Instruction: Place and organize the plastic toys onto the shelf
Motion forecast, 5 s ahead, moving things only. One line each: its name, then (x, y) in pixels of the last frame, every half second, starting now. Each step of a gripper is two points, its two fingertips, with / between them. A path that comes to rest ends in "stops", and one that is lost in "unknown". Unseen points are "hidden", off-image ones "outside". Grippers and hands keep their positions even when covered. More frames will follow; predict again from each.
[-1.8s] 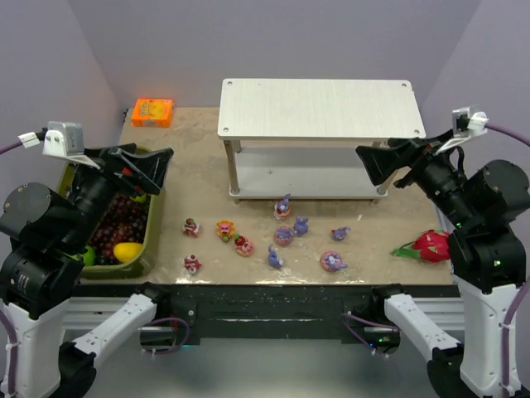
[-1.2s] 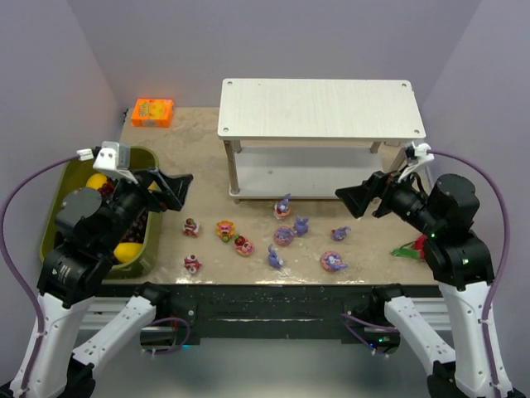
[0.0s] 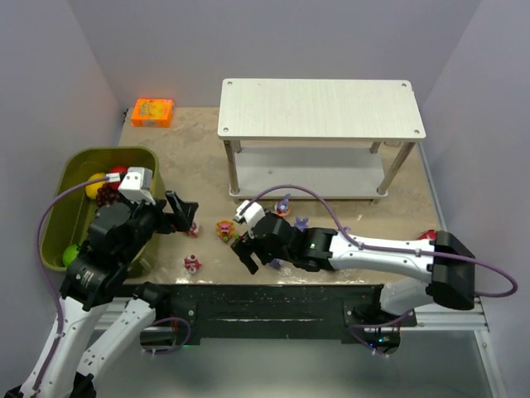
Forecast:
robot's left gripper: (167, 201)/(196, 203) (155, 206)/(186, 209) (156, 207)/(186, 209) (153, 209)/(184, 211) (153, 210)/(183, 211) (155, 212)/(185, 213) (161, 214)/(191, 215) (166, 214)/(195, 216) (166, 216)/(195, 218) (164, 223)/(192, 226) (161, 225)/(188, 226)
robot's right gripper: (241, 258)/(261, 236) (235, 258)/(251, 238) (237, 255)/(252, 237) (242, 245)/(251, 235) (246, 216)/(259, 208) (254, 194)/(269, 190) (255, 192)/(269, 190) (257, 178)/(271, 178) (252, 181)/(277, 180) (252, 182)/(280, 180) (238, 211)/(263, 197)

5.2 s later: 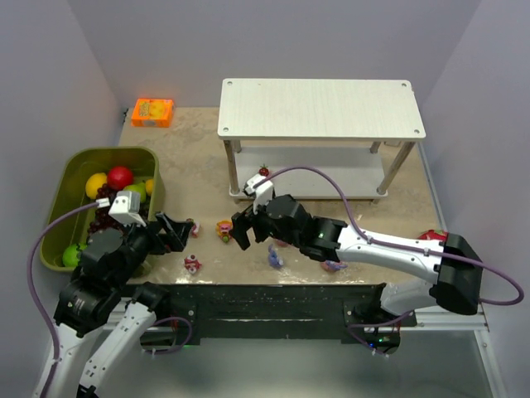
robot's left gripper: (164, 222)/(191, 222) (168, 216)/(195, 216) (149, 217)/(174, 215) stops
robot's right gripper: (230, 231)/(252, 213) (208, 274)/(226, 251) (178, 276)/(203, 261) (180, 273)/(205, 263) (180, 265)/(202, 258) (189, 260)/(200, 256) (219, 219)/(231, 216) (271, 190)/(282, 187) (286, 173)/(298, 171) (286, 173)/(297, 171) (288, 179)/(299, 178)

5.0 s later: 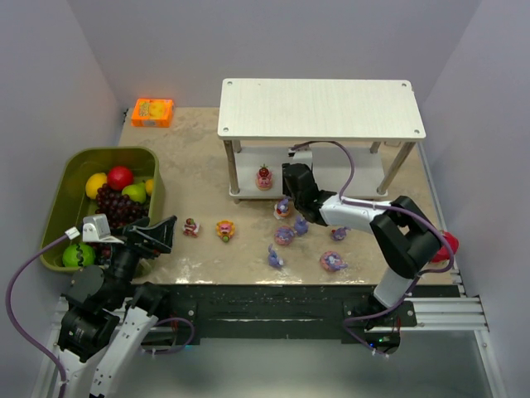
robot's right gripper: (289, 179)/(300, 178) (287, 179)/(302, 178) (285, 181)/(305, 179) (287, 172)/(312, 170) (290, 180)/(308, 179) (233, 219)/(257, 210) (215, 243)/(241, 236) (213, 236)/(238, 231) (218, 230)/(237, 228) (223, 229)/(240, 226) (248, 192)/(267, 192)

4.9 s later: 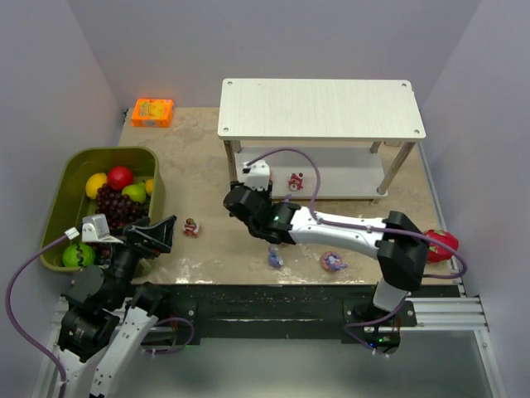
robot's right gripper: (237, 199)/(256, 198) (302, 182)/(321, 186) (318, 182)/(336, 184) (317, 183)/(334, 184) (316, 180)/(333, 181) (321, 178)/(338, 181) (322, 173)/(338, 176) (321, 176)/(337, 180) (318, 175)/(340, 180) (321, 173)/(345, 179) (280, 196)/(304, 192)

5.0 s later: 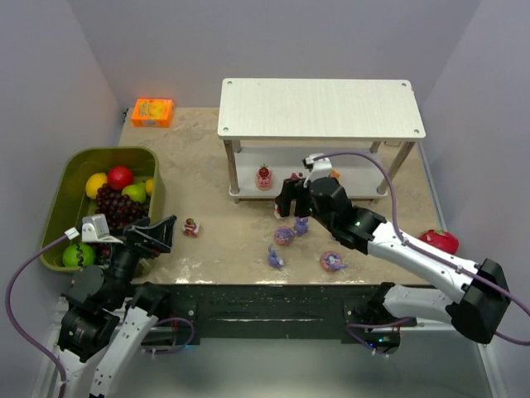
robot's right gripper: (277, 199)/(300, 194) (210, 245)/(232, 229) (189, 251)/(206, 245) (191, 241)/(198, 239) (199, 223)/(207, 222) (198, 242)/(217, 228) (189, 230)/(205, 214) (184, 224)/(198, 208) (187, 215)/(190, 212) (213, 209)/(221, 204) (274, 182)/(284, 180)

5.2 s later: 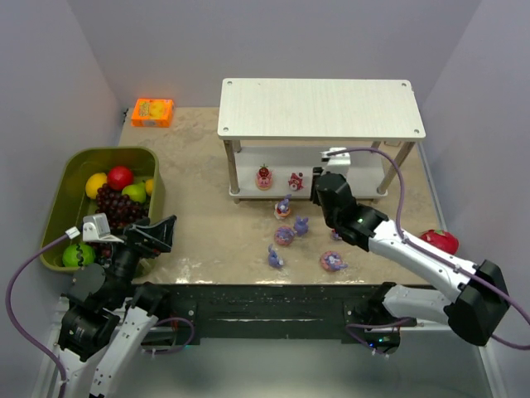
robot's right gripper: (316, 181)/(326, 181) (349, 181)/(359, 183) (359, 175)/(369, 176) (357, 177)/(366, 178) (356, 176)/(369, 178) (349, 172)/(372, 176) (322, 192)/(344, 192) (319, 215)/(342, 217) (328, 220)/(352, 227) (328, 225)/(350, 234) (330, 224)/(350, 232)

